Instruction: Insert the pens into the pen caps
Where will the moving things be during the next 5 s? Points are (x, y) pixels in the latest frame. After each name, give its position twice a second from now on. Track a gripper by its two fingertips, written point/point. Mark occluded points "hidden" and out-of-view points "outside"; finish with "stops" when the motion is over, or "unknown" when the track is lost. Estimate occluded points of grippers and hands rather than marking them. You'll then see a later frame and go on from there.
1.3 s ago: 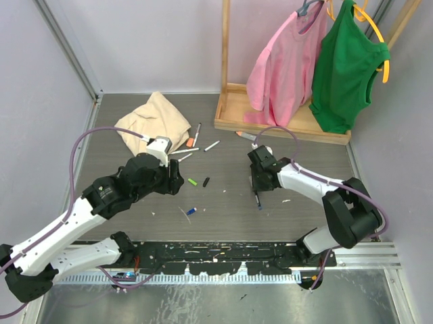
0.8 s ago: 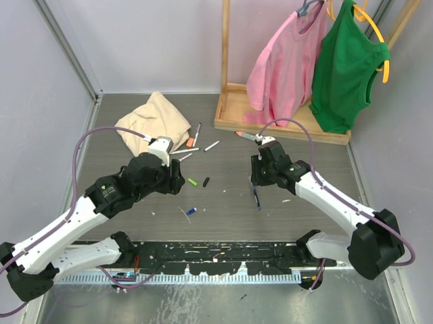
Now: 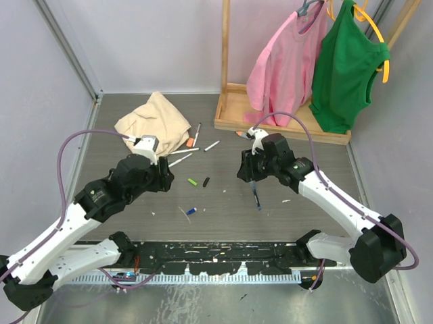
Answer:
white pen with black tip: (197, 135) (197, 135) (197, 135) (197, 135) (197, 135) (197, 135) (200, 138) (199, 148) (197, 162) (193, 173) (192, 169)
short white pen: (212, 146) (212, 146) (212, 146) (212, 146) (212, 146) (212, 146) (212, 147) (217, 150) (222, 154) (227, 157) (231, 160)
robot's left gripper: (158, 173)/(172, 175) (134, 178)/(149, 177) (127, 183)/(142, 182) (127, 184)/(142, 183) (128, 184)/(143, 184) (128, 185)/(143, 184) (128, 185)/(143, 184) (128, 185)/(143, 184) (132, 185)/(147, 185) (149, 178)/(163, 180) (168, 176)/(180, 180)
robot's right gripper: (238, 175)/(246, 173) (227, 161)/(235, 160) (203, 150)/(211, 147) (196, 135)/(205, 133) (194, 132)/(203, 130) (195, 132)/(201, 131) (198, 134)/(200, 133) (195, 130)/(197, 129) (197, 143)/(199, 141) (195, 182)/(194, 179) (185, 177)/(184, 174)

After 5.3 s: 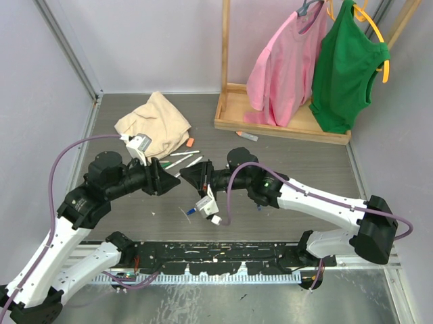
white pen with black tip: (189, 167) (186, 168) (182, 167) (176, 165) (172, 163) (172, 161) (171, 160) (170, 164) (169, 166) (169, 162) (171, 169)
robot's left gripper: (171, 177)/(179, 180) (175, 179)/(176, 180) (173, 178)/(174, 178) (167, 177)/(168, 177) (163, 174)/(165, 174) (164, 171)/(166, 172) (165, 171)/(166, 171) (166, 171)/(168, 171) (166, 172)/(171, 173) (166, 172)/(174, 176) (171, 172)/(177, 174)
robot's right gripper: (181, 175)/(179, 173) (179, 177)/(178, 175) (184, 183)/(180, 174) (193, 184)/(195, 171) (193, 171)/(200, 162) (188, 158)/(194, 160) (185, 151)/(189, 156) (178, 147)/(182, 152) (175, 151)/(176, 152) (167, 155)/(168, 155) (169, 159)/(170, 158)

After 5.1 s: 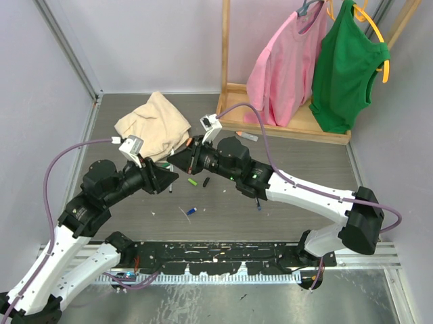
white pen with black tip: (171, 171) (168, 171) (166, 171) (158, 176) (150, 180) stops
black pen cap: (206, 182) (206, 182) (206, 182) (206, 182) (206, 182) (206, 182) (207, 182) (220, 192) (231, 200) stops
robot's left gripper: (171, 171)/(178, 173) (176, 172)/(177, 173) (168, 173)/(169, 173) (155, 178)/(156, 179) (150, 183)/(151, 183) stops
robot's right gripper: (169, 159)/(170, 159) (169, 159)/(172, 159) (192, 160)/(200, 158) (209, 177)/(220, 177) (198, 173)/(210, 175) (202, 179)/(212, 181) (206, 180)/(208, 180) (219, 187)/(221, 187) (229, 201)/(233, 199) stops

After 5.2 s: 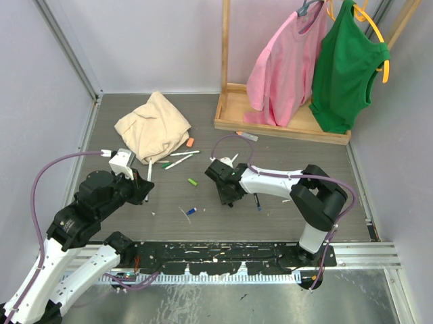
white pen with black tip: (148, 181) (147, 181) (160, 180) (173, 180) (183, 180) (202, 184) (209, 180) stops
black pen cap: (231, 202) (230, 201) (219, 187) (209, 172) (212, 162) (224, 155) (225, 153) (223, 153) (220, 151) (217, 152) (214, 155)
robot's left gripper: (151, 183)/(152, 183) (150, 183)/(151, 183) (159, 179)/(160, 179) (176, 183)/(177, 183) (174, 174)/(175, 174) (204, 187)/(204, 188) (211, 184)/(212, 184) stops
robot's right gripper: (227, 202)/(232, 200) (228, 200)/(231, 198) (212, 177)/(215, 176) (207, 170)/(209, 168) (203, 162)/(204, 161) (227, 152)/(229, 151) (225, 150)/(227, 149) (223, 150)/(224, 149) (219, 148)/(220, 147) (216, 150)/(217, 149) (214, 153)/(215, 152)

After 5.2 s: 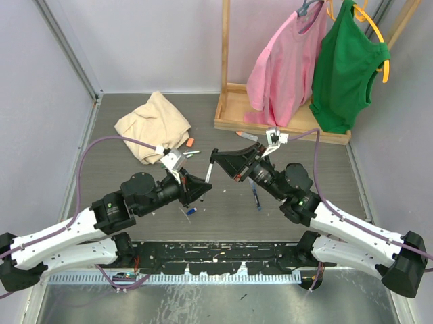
white pen with black tip: (207, 180) (204, 179) (200, 178) (197, 176) (197, 178) (199, 180) (199, 181) (200, 182) (200, 183) (198, 186) (197, 190)
black pen cap: (214, 156) (209, 156) (204, 157) (200, 157) (200, 160) (201, 162) (202, 162) (203, 163) (204, 164) (203, 168) (202, 173)
robot's left gripper: (209, 183)/(210, 184) (207, 181)/(208, 182) (205, 180)/(206, 181) (199, 178)/(200, 178) (200, 181)/(201, 182) (201, 182)/(202, 183) (202, 182)/(203, 183) (202, 182)/(203, 183) (202, 182)/(203, 182) (200, 186)/(201, 187) (198, 189)/(198, 190)
robot's right gripper: (213, 154)/(214, 153) (208, 161)/(209, 159) (208, 168)/(211, 164) (214, 155)/(222, 150) (198, 145)/(205, 141) (195, 153)/(200, 149) (195, 154)/(197, 152) (198, 156)/(200, 155) (196, 158)/(198, 156) (195, 165)/(197, 163) (191, 172)/(192, 170)

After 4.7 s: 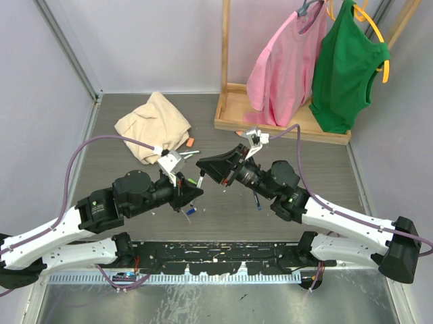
white pen with black tip: (198, 187) (196, 192) (194, 195) (194, 195) (194, 181) (188, 165) (187, 160) (203, 168) (206, 170) (206, 169) (219, 164)
black pen cap: (203, 169) (200, 175) hidden (198, 176) (196, 162) (184, 146) (182, 140) (203, 149) (206, 151) (206, 151) (217, 146)
robot's left gripper: (200, 186)/(201, 187) (197, 191)/(198, 192) (196, 194)/(197, 195) (194, 194)/(195, 195) (196, 180)/(197, 181) (191, 164)/(192, 165) (193, 161)/(194, 161) (208, 170)/(208, 171) (210, 173)/(210, 174) (209, 171)/(211, 174) (192, 162)/(205, 173)
robot's right gripper: (195, 166)/(196, 164) (191, 174)/(192, 172) (190, 179)/(191, 177) (185, 183)/(187, 181) (184, 174)/(186, 172) (192, 166)/(197, 160) (201, 168)/(207, 160) (200, 168)/(207, 158) (202, 164)/(206, 158) (201, 164)/(202, 161) (213, 157)/(216, 156)

